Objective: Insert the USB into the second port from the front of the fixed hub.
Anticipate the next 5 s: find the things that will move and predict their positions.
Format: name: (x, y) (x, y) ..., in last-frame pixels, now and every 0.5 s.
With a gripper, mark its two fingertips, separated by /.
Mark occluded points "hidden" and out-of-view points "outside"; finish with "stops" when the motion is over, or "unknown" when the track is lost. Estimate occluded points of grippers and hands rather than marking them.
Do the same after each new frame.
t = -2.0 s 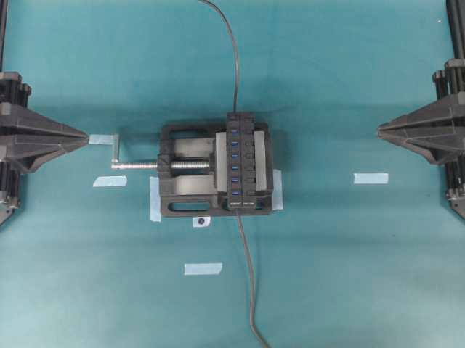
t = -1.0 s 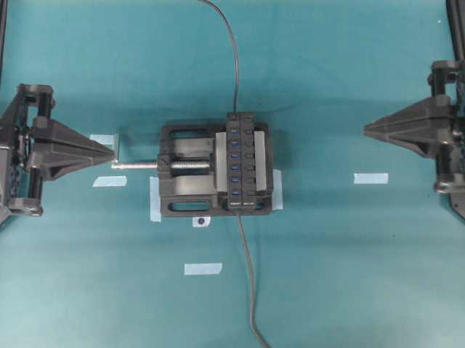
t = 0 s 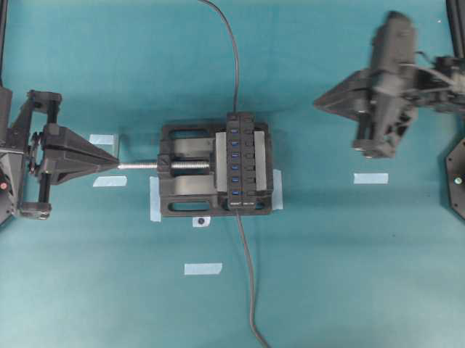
right gripper: (314, 102)/(314, 106) (275, 101)/(275, 105) (268, 101)/(268, 110) (260, 102)/(260, 114) (253, 102)/(252, 118) (238, 104)/(236, 128) (232, 107)/(230, 132) (232, 111)/(231, 126) (232, 114)/(232, 121) stops

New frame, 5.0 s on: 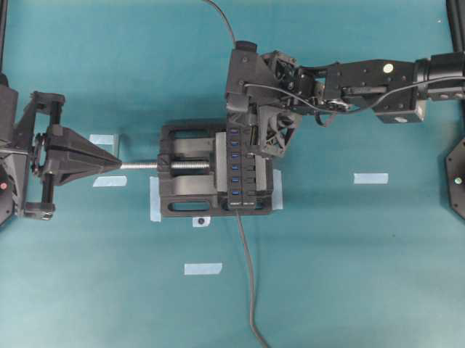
right gripper: (232, 112)/(232, 120) (229, 104)/(229, 111) (229, 110)/(229, 118) (229, 126)/(229, 133) (229, 143)/(229, 151) (229, 155)/(229, 162) (230, 164)/(230, 172) (231, 172)/(231, 179) stops

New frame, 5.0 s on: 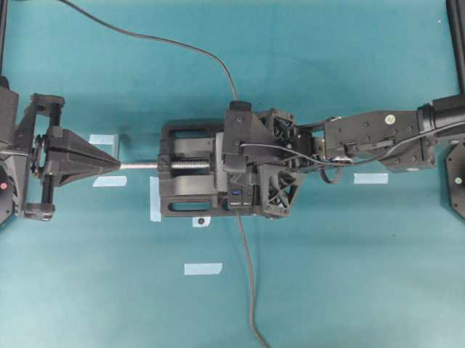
right gripper: (232, 173)/(232, 181) (232, 173)/(232, 181) (233, 173)/(233, 181) (233, 169)/(233, 187) (234, 161)/(234, 194) (243, 154)/(242, 190) (263, 146)/(263, 183) (281, 143)/(280, 179) (287, 145)/(286, 180) stops

